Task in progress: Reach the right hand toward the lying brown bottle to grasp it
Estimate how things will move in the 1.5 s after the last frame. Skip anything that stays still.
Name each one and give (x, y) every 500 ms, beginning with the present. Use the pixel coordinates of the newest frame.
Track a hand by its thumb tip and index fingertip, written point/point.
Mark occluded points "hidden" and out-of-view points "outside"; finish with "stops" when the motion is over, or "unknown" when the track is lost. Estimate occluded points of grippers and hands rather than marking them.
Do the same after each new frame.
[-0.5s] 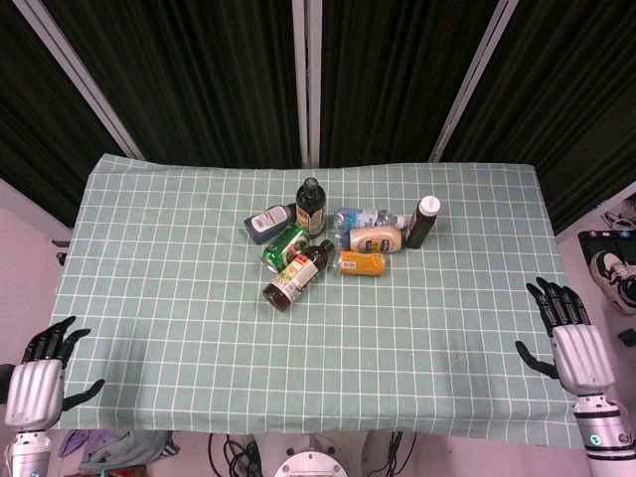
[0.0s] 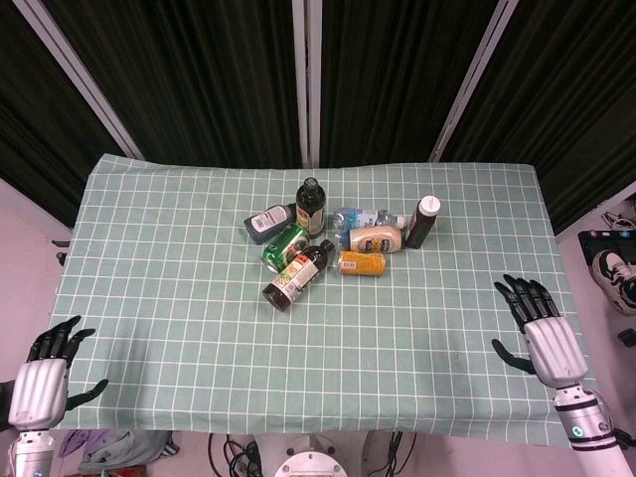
left robot hand: (107, 381)/(94, 330) (94, 392)/(77, 342) (78, 401)/(57, 353) (73, 406)/(50, 358)
right robot hand: (493, 340)/(495, 283) (366, 331)/(320, 285) (279, 308)/(245, 280) (277, 306)/(244, 287)

